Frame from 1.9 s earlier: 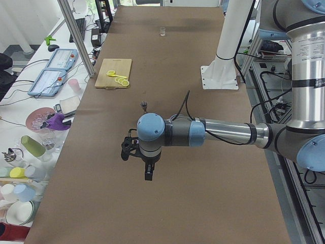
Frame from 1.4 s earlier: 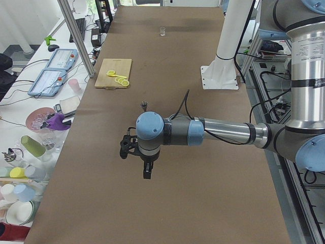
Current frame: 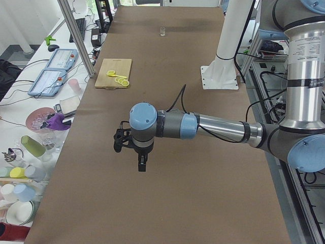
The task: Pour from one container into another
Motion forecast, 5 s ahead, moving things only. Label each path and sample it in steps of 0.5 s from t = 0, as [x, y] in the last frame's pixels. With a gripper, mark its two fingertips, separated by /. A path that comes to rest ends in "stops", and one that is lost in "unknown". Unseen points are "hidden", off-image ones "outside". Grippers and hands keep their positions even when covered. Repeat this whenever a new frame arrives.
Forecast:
robot's left gripper: [143, 168]/[145, 149] [137, 158]/[141, 141] [131, 145]/[134, 128] [125, 115]/[128, 101] [124, 95]/[126, 81] [126, 84]/[127, 71] [128, 80]/[129, 68] [132, 77]/[133, 66] [137, 82]/[138, 71] [138, 86]/[138, 75] [139, 91]/[140, 81]
robot's right gripper: [171, 3]/outside [171, 3]/outside [171, 3]/outside [171, 3]/outside [170, 3]/outside [169, 3]/outside [169, 3]/outside [169, 4]/[166, 1] [167, 8]/[164, 5] [167, 12]/[162, 9] [164, 16]/[159, 14]

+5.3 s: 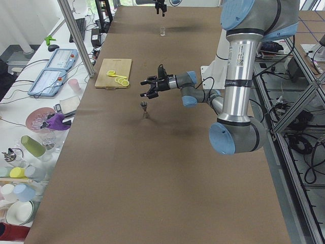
robot's left gripper: [140, 95]/[141, 85] [141, 102]/[141, 91] [141, 106]/[141, 96] [141, 110]/[140, 99] [141, 112]/[140, 101] [141, 114]/[140, 104] [141, 115]/[140, 105] [143, 115]/[142, 105] [143, 116]/[142, 106] [143, 115]/[142, 106] [141, 112]/[141, 109]
robot's right gripper: [164, 17]/[158, 15] [165, 18]/[159, 16] [167, 19]/[161, 17] [167, 25]/[161, 23] [166, 28]/[160, 26] [166, 30]/[160, 27] [166, 32]/[160, 29] [165, 34]/[160, 31] stops

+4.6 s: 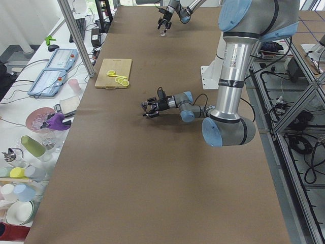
steel jigger: [145, 110] [145, 109] [144, 109] [144, 107] [144, 104] [144, 100] [145, 95] [146, 91] [149, 84] [153, 75] [154, 67]
small clear glass cup: [162, 32] [162, 32] [162, 32] [162, 32] [162, 32] [162, 32] [162, 32] [161, 32] [156, 33] [151, 33] [150, 32]
robot's left gripper: [143, 115]/[142, 106] [141, 112]/[141, 109] [141, 112]/[141, 109] [141, 111]/[141, 108] [141, 108]/[141, 106] [141, 102]/[141, 100] [141, 98]/[141, 96] [143, 94]/[143, 92] [146, 88]/[147, 86] [150, 77]/[152, 76] [151, 66]/[153, 65]
robot's right gripper: [164, 33]/[159, 30] [163, 34]/[158, 30] [164, 35]/[158, 32] [164, 36]/[158, 33] [163, 36]/[158, 33] [163, 36]/[159, 34] [162, 36]/[159, 34] [163, 36]/[159, 35] [158, 38]/[154, 36] [152, 38]/[148, 37] [153, 39]/[148, 37]

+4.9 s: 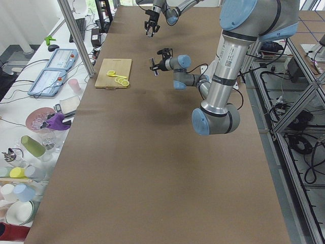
small clear glass cup: [150, 33] [150, 32] [150, 32] [150, 32] [150, 34] [151, 35] [152, 36] [154, 38] stops
robot's left gripper: [151, 68]/[153, 68] [149, 62]/[151, 61] [146, 60]/[148, 60] [145, 58]/[148, 58] [149, 56]/[151, 56] [151, 55]/[154, 56] stops
robot's right gripper: [152, 38]/[147, 36] [153, 40]/[148, 38] [153, 38]/[148, 36] [153, 39]/[148, 37] [153, 41]/[148, 39] [154, 41]/[149, 40] [157, 43]/[151, 42] [159, 44]/[154, 44] stops

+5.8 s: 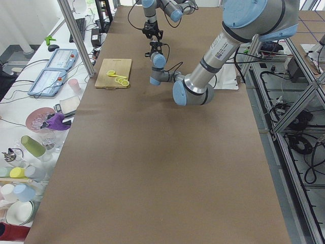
small clear glass cup: [154, 39] [154, 38] [154, 38] [154, 38] [154, 37] [154, 35] [155, 34] [156, 31] [158, 28] [158, 26] [159, 25]
robot's left gripper: [151, 53]/[154, 53] [152, 53]/[154, 53] [152, 53]/[155, 53] [152, 54]/[155, 54] [152, 54]/[155, 54] [153, 54]/[155, 54] [153, 54]/[155, 54] [153, 53]/[155, 53] [154, 54]/[156, 54] [152, 57]/[154, 57] [148, 60]/[151, 59]
robot's right gripper: [160, 45]/[154, 44] [160, 44]/[154, 44] [160, 43]/[154, 43] [160, 43]/[154, 43] [158, 44]/[152, 43] [159, 43]/[153, 42] [159, 40]/[153, 39] [160, 36]/[155, 35] [161, 34]/[156, 33] [162, 31]/[157, 30] [162, 31]/[157, 30]

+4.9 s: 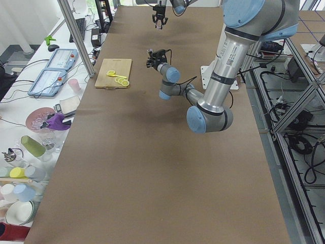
steel jigger: [152, 56] [150, 64] [146, 75] [142, 85] [140, 92] [139, 99] [138, 107] [137, 114] [138, 120] [138, 124] [139, 128]
robot's left gripper: [149, 59]/[152, 58] [147, 67]/[150, 65] [143, 79]/[145, 77] [139, 89]/[140, 87] [136, 96]/[137, 94] [134, 104]/[134, 101] [134, 111]/[133, 108] [133, 121]/[132, 118] [134, 125]/[132, 123] [134, 130]/[133, 128] [135, 133]/[134, 131]

